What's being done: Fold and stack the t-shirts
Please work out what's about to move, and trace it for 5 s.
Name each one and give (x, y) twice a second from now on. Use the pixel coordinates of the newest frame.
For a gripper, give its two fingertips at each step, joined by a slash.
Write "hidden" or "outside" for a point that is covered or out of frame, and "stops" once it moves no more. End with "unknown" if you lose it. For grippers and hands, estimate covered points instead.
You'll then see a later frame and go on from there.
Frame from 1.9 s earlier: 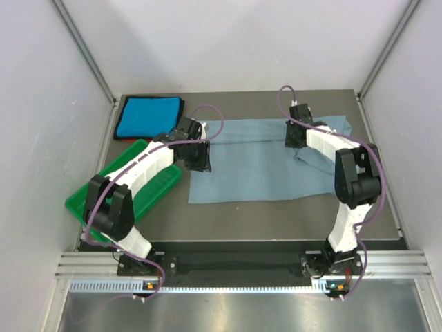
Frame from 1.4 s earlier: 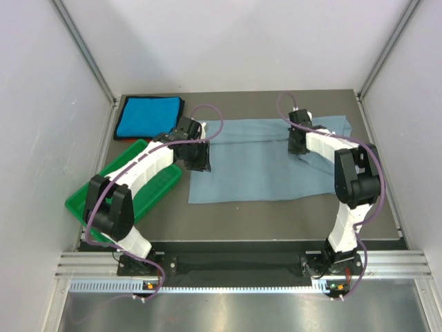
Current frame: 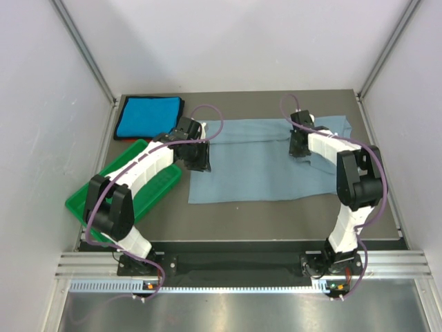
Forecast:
robot's left gripper: (204, 170)/(210, 170) (204, 171)/(210, 171) (204, 171)/(211, 171) (204, 173)/(210, 173) (203, 173)/(210, 173) (197, 173)/(204, 174) (202, 190)/(210, 194) (207, 183)/(215, 187) (198, 194)/(206, 198) (204, 202)/(211, 206) (205, 201)/(205, 201)
robot's right gripper: (296, 155)/(296, 155) (290, 154)/(290, 154) (294, 147)/(300, 150) (333, 163)/(339, 168) (333, 173)/(334, 174) (337, 170)/(341, 174) (351, 178)/(357, 189) (348, 187)/(353, 198) (353, 193)/(354, 195) (357, 193)/(357, 193) (357, 193)/(357, 193)

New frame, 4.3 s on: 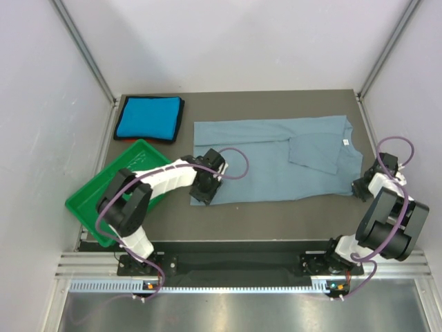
grey-blue t-shirt: (275, 160) (276, 159) (277, 157) (278, 152) (279, 148) (279, 146) stops
robot's left gripper: (201, 201)/(208, 205) (207, 203)/(207, 203) (207, 191)/(207, 191) (213, 173)/(213, 173) (215, 160)/(215, 160) (212, 151)/(212, 151) (212, 152)/(212, 152) (210, 151)/(210, 151) (210, 151)/(210, 151) (204, 146)/(208, 147) (203, 159)/(207, 159)
robot's right gripper: (356, 194)/(356, 194) (357, 193)/(357, 193) (360, 190)/(360, 190) (367, 171)/(367, 171) (361, 159)/(361, 159) (359, 145)/(359, 145) (354, 138)/(354, 138) (351, 134)/(351, 134) (348, 134)/(348, 134) (344, 129)/(348, 131) (350, 132)/(355, 135)

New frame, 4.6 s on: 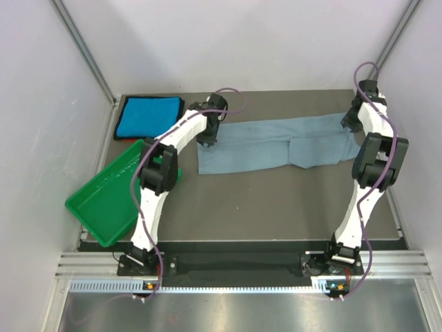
robot's left gripper: (203, 145)/(208, 146) (203, 165)/(207, 165) (203, 167)/(203, 167) (202, 168)/(202, 168) (198, 163)/(201, 163) (228, 160)/(231, 159) (245, 150)/(248, 149) (259, 152)/(262, 150) (276, 155)/(278, 154) (283, 157)/(286, 155) (287, 157)/(289, 156)
robot's right gripper: (345, 128)/(350, 131) (350, 137)/(355, 140) (358, 152)/(362, 155) (362, 157)/(362, 157) (356, 148)/(360, 151) (331, 165)/(340, 172) (326, 160)/(334, 166) (324, 157)/(331, 162) (327, 156)/(329, 158) (326, 153)/(327, 154) (327, 144)/(327, 144)

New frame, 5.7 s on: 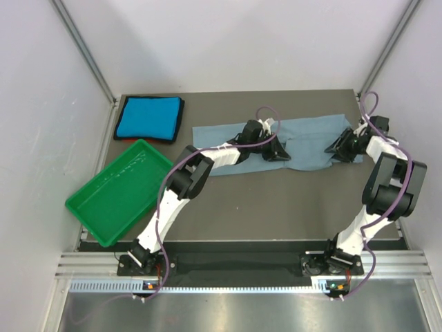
robot's left gripper: (290, 159)/(291, 158) (292, 159)/(292, 159) (286, 161)/(290, 160) (285, 164)/(290, 162) (281, 164)/(288, 163) (283, 165)/(287, 164) (286, 166)/(288, 166) (290, 161)/(290, 161) (294, 138)/(294, 138) stops
robot's right gripper: (325, 152)/(330, 156) (327, 161)/(333, 166) (327, 164)/(335, 172) (325, 166)/(333, 173) (326, 167)/(331, 172) (326, 170)/(328, 171) (325, 170)/(326, 171) (329, 159)/(329, 159) (326, 158)/(330, 163) (323, 163)/(328, 171) (320, 164)/(323, 170)

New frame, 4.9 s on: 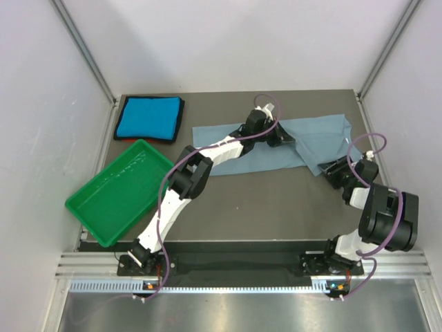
robot's left gripper: (295, 140)/(295, 140) (296, 137)/(296, 137) (297, 136)/(297, 136) (298, 128)/(298, 128) (295, 132)/(295, 132) (294, 129)/(294, 129) (290, 125)/(290, 125) (289, 130)/(289, 130) (289, 135)/(289, 135) (289, 141)/(289, 141) (285, 148)/(285, 148)
robot's right gripper: (320, 165)/(324, 172) (318, 163)/(322, 170) (319, 162)/(319, 163) (327, 139)/(327, 139) (323, 130)/(323, 130) (318, 113)/(318, 113) (312, 105)/(312, 105) (311, 116)/(311, 116) (328, 120)/(328, 120) (332, 127)/(332, 127) (331, 144)/(331, 144)

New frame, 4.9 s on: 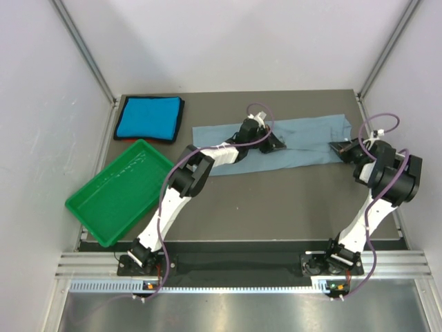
robot's left gripper: (286, 146)/(286, 146) (282, 149)/(285, 147) (271, 135)/(274, 134) (221, 156)/(224, 155) (219, 163)/(223, 161) (210, 175)/(213, 173) (203, 164)/(209, 163) (197, 174)/(204, 174) (198, 180)/(204, 181) (202, 167)/(203, 167) (202, 174)/(203, 174)
robot's right gripper: (331, 143)/(331, 143) (331, 147)/(333, 149) (329, 137)/(331, 140) (327, 151)/(329, 154) (328, 148)/(330, 150) (331, 158)/(333, 160) (333, 149)/(339, 155) (335, 155)/(342, 163) (340, 159)/(347, 168) stops

